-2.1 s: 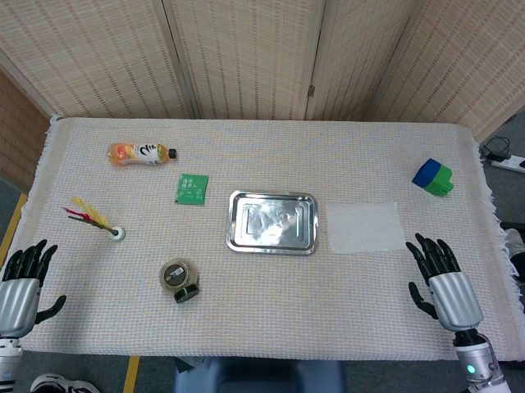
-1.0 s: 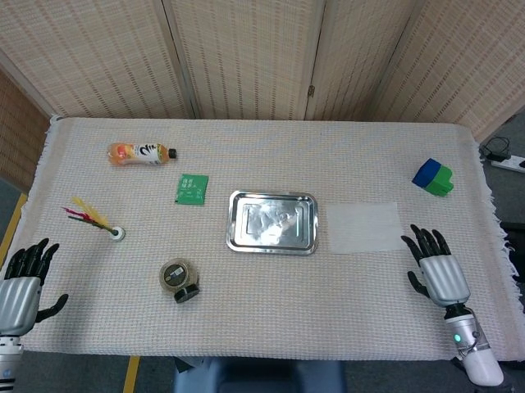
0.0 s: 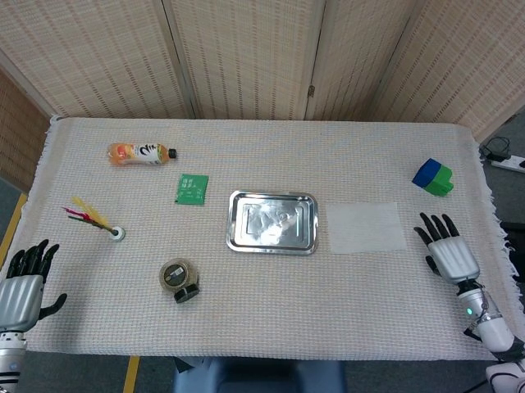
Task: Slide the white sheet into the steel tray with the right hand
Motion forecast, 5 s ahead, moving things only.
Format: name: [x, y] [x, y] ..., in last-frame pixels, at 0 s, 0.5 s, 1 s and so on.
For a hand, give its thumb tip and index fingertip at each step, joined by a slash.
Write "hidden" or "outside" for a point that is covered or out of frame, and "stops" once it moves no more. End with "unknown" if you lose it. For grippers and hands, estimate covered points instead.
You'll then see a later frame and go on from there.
white sheet: [365, 228] [365, 228] [365, 228] [365, 227] [363, 227] [363, 227] [359, 226] [354, 227] [352, 228] stops
right robot hand: [427, 257]/[414, 228] [418, 251]/[404, 218] [413, 246]/[399, 213] [407, 246]/[392, 214] [407, 249]/[393, 216] [414, 245]/[401, 212] [403, 246]/[389, 213] [389, 252]/[373, 220] [383, 256]/[365, 226] [382, 256]/[364, 228] [376, 259]/[359, 235]

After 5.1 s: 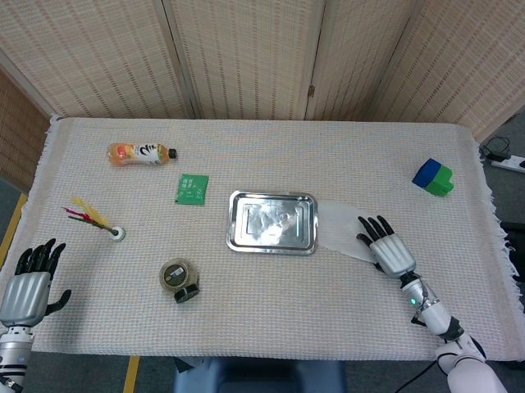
white sheet: [350, 230] [350, 235] [350, 231] [346, 222] [326, 220] [295, 224] [292, 232] [285, 233] [280, 230] [279, 224] [280, 221]
left robot hand: [69, 290]/[65, 243] [69, 290]/[65, 243] [69, 290]/[64, 243] [69, 290]/[63, 243] [67, 290]/[61, 243] [65, 289]/[57, 242] [62, 289]/[54, 242] [61, 289]/[52, 242] [59, 288]/[51, 242] [55, 284]/[50, 242] [51, 281]/[49, 241]
right robot hand: [374, 260]/[358, 237] [369, 255]/[363, 249] [373, 251]/[368, 246] [374, 242]/[369, 236] [355, 238]/[350, 234] [322, 240]/[318, 237] [319, 249]/[315, 247] [310, 248]/[306, 246] [301, 241]/[295, 239] [295, 234]/[287, 230] [296, 231]/[285, 224]

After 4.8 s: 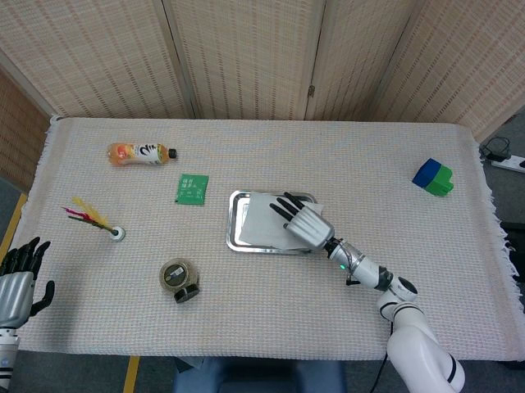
right robot hand: [295, 233]/[285, 227] [298, 232]/[282, 219] [300, 239]/[269, 209] [302, 244]/[266, 218] [308, 246]/[277, 215] [294, 255]/[272, 219] [282, 245]/[268, 210] [268, 240]/[257, 207] [263, 239]/[255, 206] [260, 243]/[252, 210] [261, 251]/[251, 220]

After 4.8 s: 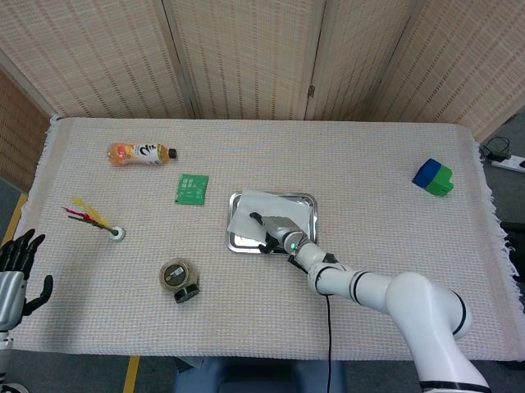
left robot hand: [50, 276]/[44, 235] [52, 276]/[47, 236] [52, 276]/[48, 236] [57, 277]/[54, 237] stops
right robot hand: [259, 246]/[250, 215] [264, 258]/[252, 226] [262, 251]/[248, 218] [297, 258]/[283, 224] [307, 263]/[294, 232] [307, 259]/[294, 227] [303, 255]/[290, 224] [303, 252]/[290, 221] [307, 256]/[293, 225] [309, 258]/[296, 227] [308, 253]/[294, 221]

